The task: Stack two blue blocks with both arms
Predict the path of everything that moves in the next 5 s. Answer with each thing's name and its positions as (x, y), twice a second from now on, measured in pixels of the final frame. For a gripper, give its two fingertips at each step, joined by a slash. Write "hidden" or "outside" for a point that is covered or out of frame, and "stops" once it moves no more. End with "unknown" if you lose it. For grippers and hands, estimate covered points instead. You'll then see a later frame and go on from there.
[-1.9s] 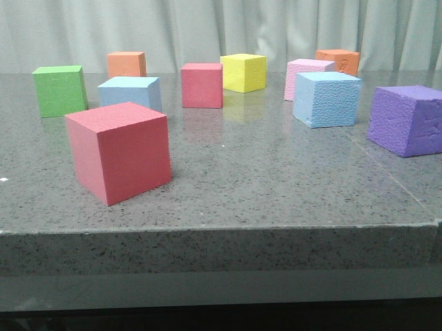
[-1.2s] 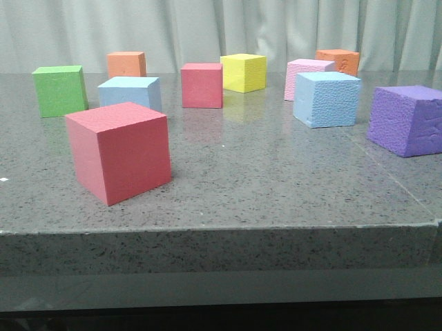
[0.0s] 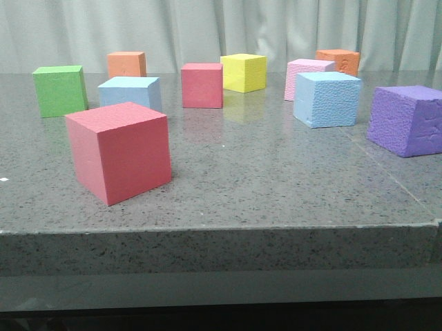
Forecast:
textured light blue block: (327, 99) (327, 99) (327, 99) (327, 99) (327, 99) (327, 99) (327, 99) (327, 99) (327, 99) (327, 96) (328, 81)
right gripper: outside outside outside outside outside outside outside outside (353, 29)/(411, 27) (309, 78)/(361, 75) (312, 67)/(354, 59)

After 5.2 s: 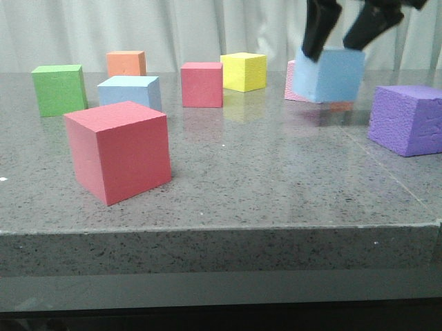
textured light blue block: (328, 74) (230, 80) (228, 111) stops
right gripper: (314, 61)/(350, 51) (211, 65)/(254, 54) (205, 98)/(252, 86) (221, 51)/(273, 40) (235, 11)/(290, 0) outside outside outside outside outside outside

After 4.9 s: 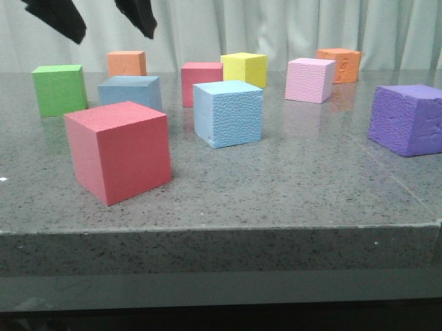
smooth light blue block: (131, 103) (131, 103) (148, 91) (179, 69) (209, 48) (222, 43) (223, 50) (224, 57) stops
left gripper: (79, 43)/(152, 39) (91, 82)/(158, 80) (113, 79)/(177, 78) (145, 52)/(206, 54) (177, 26)/(235, 29) outside outside outside outside outside outside

